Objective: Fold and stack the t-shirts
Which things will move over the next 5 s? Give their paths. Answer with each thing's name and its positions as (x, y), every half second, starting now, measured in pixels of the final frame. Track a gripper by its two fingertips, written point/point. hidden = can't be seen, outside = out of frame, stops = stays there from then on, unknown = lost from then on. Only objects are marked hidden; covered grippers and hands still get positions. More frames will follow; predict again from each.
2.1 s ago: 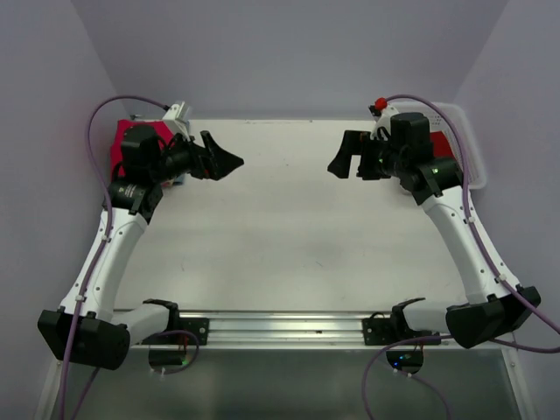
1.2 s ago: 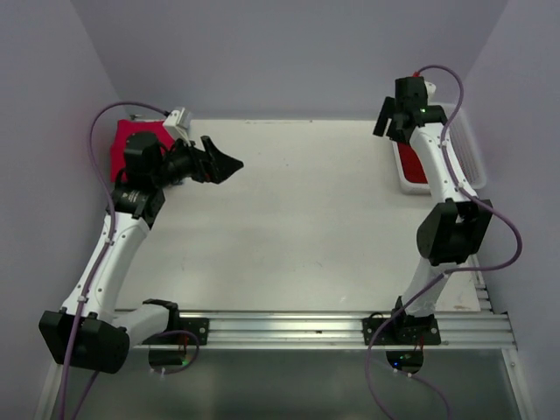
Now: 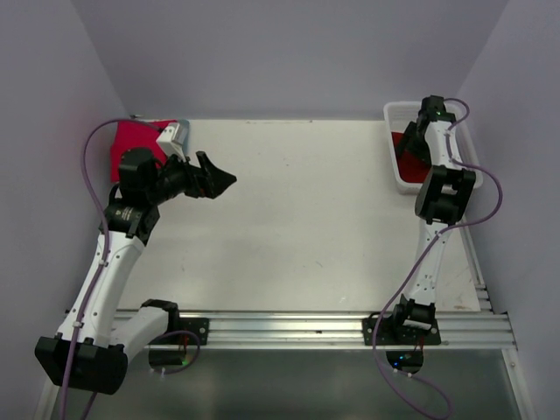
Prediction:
dark red t-shirt: (424, 157) (426, 158) (427, 155) (415, 142) (380, 139) (342, 169) (381, 158) (328, 195) (292, 218) (298, 222) (298, 222)
robot's left gripper: (211, 173)/(234, 177) (212, 177)/(234, 181) (212, 178)/(235, 182) (214, 179)/(236, 183) (214, 178)/(236, 183) (205, 170)/(229, 173) (201, 167)/(226, 170) (199, 167)/(225, 169) (197, 166)/(223, 169) (198, 164)/(224, 168) (252, 169)/(275, 183)
robot's right gripper: (401, 158)/(423, 167) (413, 163)/(417, 165) (421, 158)/(421, 158) (434, 111)/(435, 111) (394, 83)/(395, 83) (364, 116)/(364, 116) (390, 120)/(391, 120) (322, 154)/(322, 154) (303, 167)/(303, 167) (266, 192)/(289, 184) (328, 137)/(364, 138)

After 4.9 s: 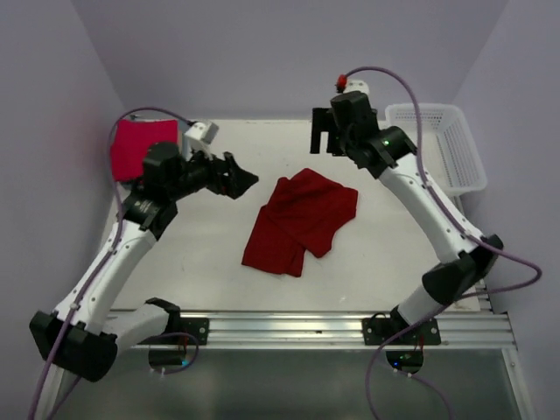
dark red t-shirt: (298, 222) (298, 222) (298, 222) (298, 222) (297, 222) (288, 222) (283, 223) (277, 224) (263, 225) (254, 227) (253, 228)
robot's left gripper: (234, 167)/(257, 178) (305, 197)/(323, 220) (321, 200)/(337, 224) (327, 205)/(343, 227) (326, 215)/(326, 215) (316, 148)/(316, 148) (280, 135)/(280, 136) (264, 156)/(264, 156) (193, 200)/(194, 200) (186, 209)/(216, 196) (257, 224)/(281, 226)
robot's right gripper: (316, 142)/(350, 141) (365, 147)/(404, 152) (381, 154)/(422, 161) (380, 158)/(421, 164) (390, 159)/(431, 167) (395, 166)/(436, 175) (345, 187)/(380, 190) (315, 211)/(345, 211) (331, 199)/(360, 203) stops

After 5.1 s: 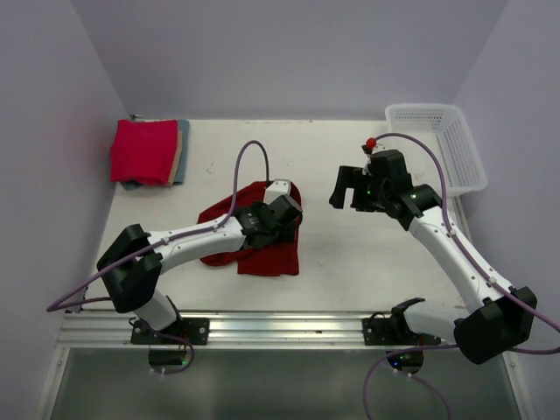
dark red t-shirt: (253, 228) (253, 228) (253, 228) (254, 228) (254, 229) (251, 228) (249, 226) (248, 225) (256, 224) (284, 227) (283, 227)
robot's left gripper: (266, 229)/(288, 232) (272, 235)/(292, 237) (273, 234)/(283, 235) (273, 228)/(273, 228) (263, 183)/(263, 183) (235, 164)/(235, 164) (229, 157)/(229, 157) (223, 155)/(223, 155) (214, 157)/(214, 157) (210, 157)/(210, 157) (202, 157)/(202, 157)
robot's right gripper: (331, 200)/(360, 202) (332, 201)/(361, 203) (334, 202)/(363, 204) (334, 202)/(363, 204) (323, 216)/(349, 218) (306, 241)/(325, 242) (300, 260)/(313, 261) (286, 264)/(294, 264) (310, 244)/(310, 244) (367, 209)/(367, 209) (368, 211)/(368, 211)

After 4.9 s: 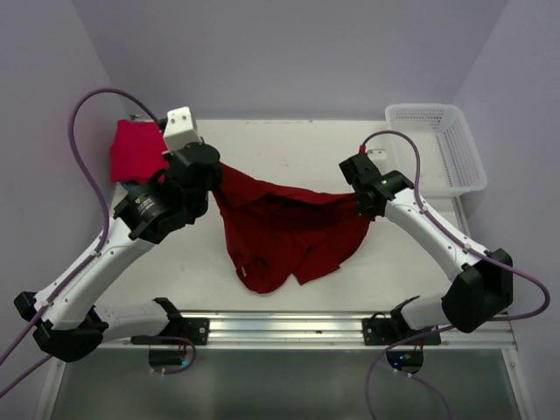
dark red t-shirt: (284, 227) (274, 232) (274, 233) (274, 233) (274, 233) (274, 233) (274, 233) (272, 232) (276, 222) (276, 202) (262, 179)
robot's left gripper: (203, 156)/(203, 156) (197, 157)/(197, 157) (200, 157)/(200, 157) (200, 157)/(200, 157) (202, 158)/(202, 158) (201, 158)/(201, 158) (200, 158)/(200, 158) (199, 159)/(199, 159) (197, 155)/(197, 155) (164, 115)/(164, 115) (144, 49)/(144, 49)
robot's right gripper: (373, 208)/(373, 208) (345, 236)/(348, 235) (332, 238)/(353, 236) (350, 251)/(360, 254) (342, 252)/(351, 256) (346, 257)/(355, 261) (342, 260)/(350, 264) (340, 262)/(340, 262) (365, 181)/(365, 181) (395, 139)/(395, 139) (444, 88)/(444, 88)

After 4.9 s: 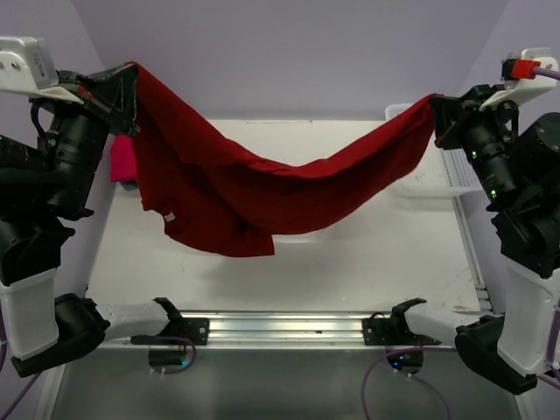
dark red t-shirt: (255, 179) (282, 179) (289, 163) (282, 149) (250, 148) (270, 185) (280, 138) (280, 239) (298, 243) (287, 236) (282, 229)
robot's left gripper: (134, 61)/(134, 61) (162, 49)/(162, 49) (199, 26)/(199, 26) (109, 66)/(109, 66) (20, 79)/(20, 79) (105, 40)/(105, 40) (86, 72)/(86, 72) outside (167, 107)/(167, 107) (186, 155)/(186, 155) (186, 138)/(186, 138)
robot's right gripper: (436, 94)/(436, 94) (418, 81)/(418, 81) (421, 73)/(421, 73) (422, 76)/(422, 76) (492, 79)/(492, 79) (438, 62)/(438, 62) (465, 82)/(465, 82) outside (404, 131)/(404, 131) (380, 177)/(380, 177) (376, 146)/(376, 146)

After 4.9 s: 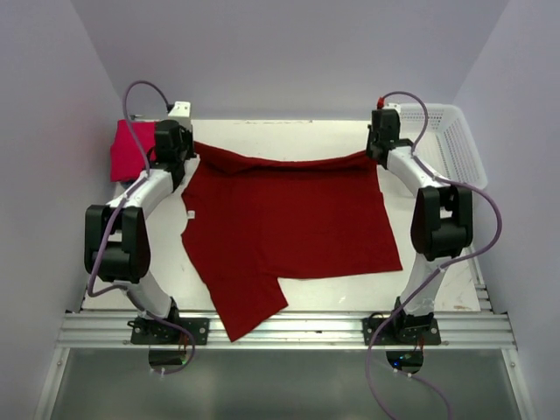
robot's left gripper: (186, 142)/(186, 142) (186, 131)/(186, 131) (188, 134)/(188, 134) (179, 137)/(179, 137) (187, 170)/(187, 170) (189, 161)/(189, 161) (192, 149)/(192, 149) (191, 158)/(191, 158) (201, 188)/(201, 188) (200, 204)/(200, 204) (186, 191)/(208, 185)
robot's right gripper: (377, 151)/(377, 151) (371, 136)/(371, 136) (369, 144)/(369, 144) (374, 154)/(374, 154) (375, 153)/(375, 153) (375, 153)/(375, 153) (375, 153)/(375, 153) (374, 156)/(374, 156) (374, 157)/(374, 157) (374, 158)/(374, 158) (360, 159)/(382, 161)

